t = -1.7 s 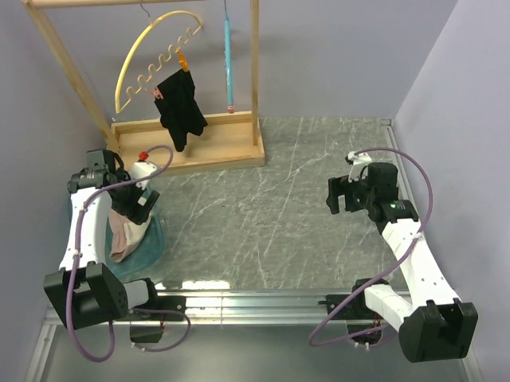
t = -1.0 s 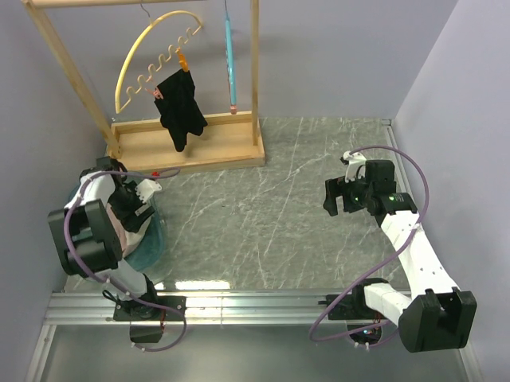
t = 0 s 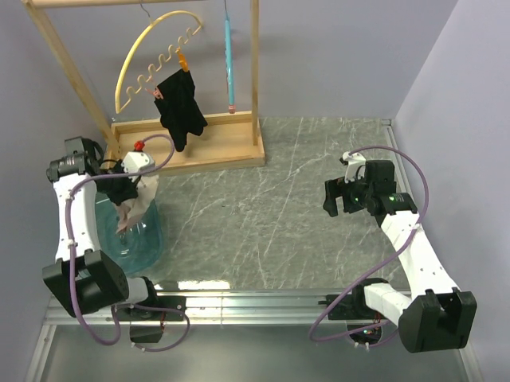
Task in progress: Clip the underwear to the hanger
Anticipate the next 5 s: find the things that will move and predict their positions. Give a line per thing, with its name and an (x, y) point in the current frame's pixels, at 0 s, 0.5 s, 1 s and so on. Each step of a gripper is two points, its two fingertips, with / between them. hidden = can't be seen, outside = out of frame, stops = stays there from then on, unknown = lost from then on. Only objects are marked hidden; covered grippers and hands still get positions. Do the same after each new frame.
pink underwear with cream waistband: (135, 200) (185, 206) (235, 212) (256, 215) (256, 215) (256, 215) (261, 210) (278, 210) (288, 214) (289, 212) (288, 205)
robot's left gripper: (138, 195)/(138, 195) (209, 192)/(209, 192) (251, 208)/(264, 213) (231, 174)/(250, 182) (225, 193)/(240, 199) (216, 193)/(233, 198) (216, 188)/(232, 195) (248, 207)/(252, 223) (250, 177)/(257, 184) (260, 188)/(267, 196) (266, 190)/(266, 190)
robot's right gripper: (324, 206)/(348, 198) (324, 204)/(346, 197) (332, 205)/(352, 203) (320, 207)/(333, 209) (272, 218)/(280, 217) (257, 215)/(266, 212) (266, 213)/(266, 213) (309, 205)/(309, 205) (319, 209)/(319, 209) (318, 201)/(318, 201) (319, 195)/(319, 195)

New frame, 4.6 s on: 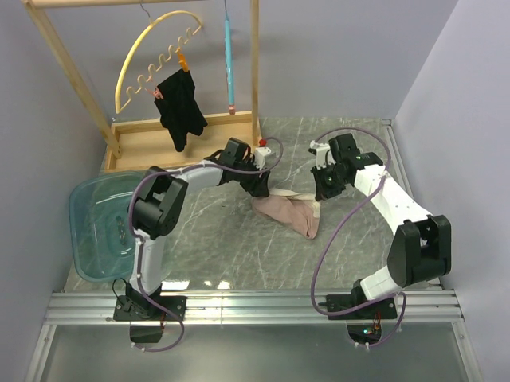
pink underwear with cream waistband: (289, 211) (287, 199) (283, 189) (285, 202) (292, 212) (298, 222) (297, 224) (291, 221) (294, 226) (300, 230) (300, 230)
robot's left gripper: (262, 188)/(268, 195) (263, 186)/(263, 186) (249, 162)/(249, 162) (230, 205)/(230, 205) (246, 225)/(246, 225) (243, 193)/(252, 199) (242, 206)/(254, 204) (254, 205)/(254, 205) (282, 225)/(286, 230) (269, 191)/(278, 203) (281, 213)/(288, 224)
robot's right gripper: (317, 199)/(317, 199) (321, 192)/(321, 192) (332, 171)/(332, 171) (335, 198)/(335, 198) (322, 205)/(322, 205) (330, 187)/(330, 187) (329, 189)/(329, 189) (327, 194)/(327, 194) (336, 198)/(336, 198) (339, 200)/(339, 200) (340, 200)/(340, 200)

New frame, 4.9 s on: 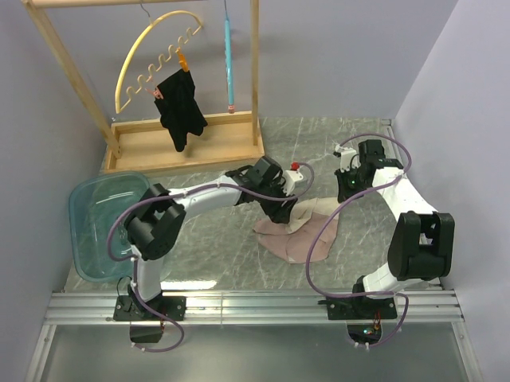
pink underwear with cream waistband: (300, 230) (300, 225) (299, 202) (298, 177) (285, 207) (280, 244) (280, 237) (280, 233) (280, 233) (277, 236) (271, 240)
robot's left gripper: (281, 211)/(289, 222) (288, 215)/(295, 224) (284, 207)/(284, 207) (252, 147)/(252, 147) (226, 179)/(226, 179) (235, 213)/(235, 213) (237, 203)/(237, 203) (226, 185)/(242, 195) (241, 235)/(243, 253) (237, 248)/(234, 266) (223, 263)/(217, 281)
robot's right gripper: (339, 200)/(339, 200) (339, 200)/(339, 200) (341, 200)/(341, 200) (349, 157)/(349, 157) (341, 188)/(341, 188) (321, 210)/(321, 210) (318, 201)/(318, 201) (315, 192)/(328, 185) (315, 222)/(321, 218) (318, 239)/(323, 235) (319, 257)/(322, 252)

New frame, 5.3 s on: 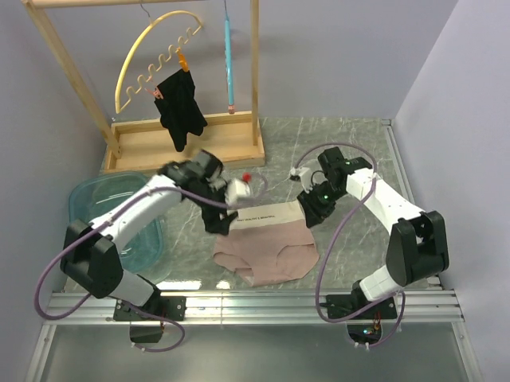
blue clip hanger: (229, 62) (229, 62) (229, 62) (229, 62) (229, 62) (229, 62) (226, 58) (216, 48) (202, 61) (215, 107) (246, 151)
robot's left gripper: (226, 215)/(228, 235) (201, 181)/(214, 192) (193, 172)/(209, 181) (186, 106)/(208, 114) (209, 73)/(229, 74) (227, 64)/(243, 62) (238, 63)/(240, 62) (231, 53)/(232, 52) (209, 65)/(210, 65) (222, 130)/(222, 130) (238, 179)/(238, 179)
robot's right gripper: (307, 227)/(312, 222) (303, 215)/(305, 214) (312, 229)/(313, 228) (303, 186)/(318, 177) (306, 167)/(323, 159) (315, 167)/(332, 161) (321, 170)/(338, 164) (321, 172)/(337, 166) (320, 173)/(336, 166) (316, 157)/(331, 147) (293, 162)/(306, 141)

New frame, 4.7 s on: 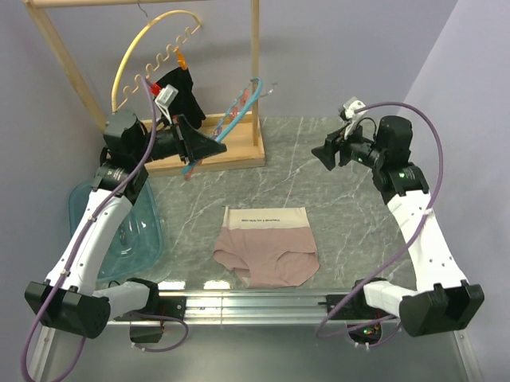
blue clip hanger: (226, 127) (256, 163) (259, 163) (261, 169) (267, 169) (268, 158) stops
robot's left gripper: (226, 147)/(226, 147) (237, 181)/(237, 182) (238, 181)/(238, 181) (241, 185)/(241, 185) (241, 167)/(243, 175) (193, 159)/(210, 167) (186, 164)/(208, 166) (193, 162)/(216, 161) (198, 157)/(217, 155) (200, 161)/(219, 159) (202, 157)/(221, 155)
robot's right gripper: (311, 150)/(326, 136) (290, 162)/(302, 141) (304, 172)/(317, 153) (299, 158)/(307, 145) (300, 148)/(300, 148) (301, 144)/(301, 144) (298, 135)/(299, 135) (295, 143)/(295, 143) stops

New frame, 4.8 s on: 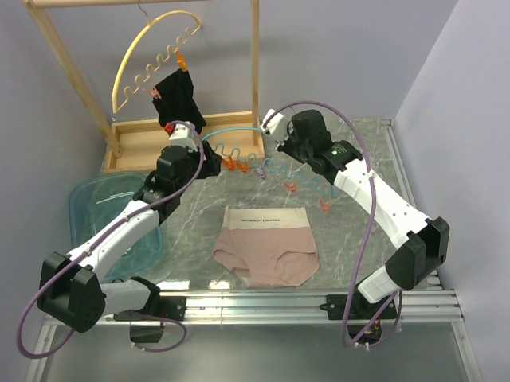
blue clip hanger: (269, 156) (268, 157) (268, 157) (269, 157) (268, 157) (269, 163) (273, 175) (278, 178) (281, 180) stops
robot's left gripper: (202, 159)/(221, 157) (204, 157)/(221, 156) (203, 158)/(220, 157) (201, 158)/(220, 157) (209, 158)/(214, 157) (212, 164)/(213, 164) (219, 184)/(220, 184) (227, 191)/(228, 191) stops
robot's right gripper: (296, 144)/(296, 144) (294, 146)/(294, 146) (295, 147)/(295, 147) (295, 146)/(296, 146) (295, 146)/(295, 146) (290, 148)/(290, 148) (287, 161)/(287, 160) (293, 165)/(293, 165) (295, 165)/(295, 165) (295, 165)/(295, 165) (296, 169)/(296, 168)

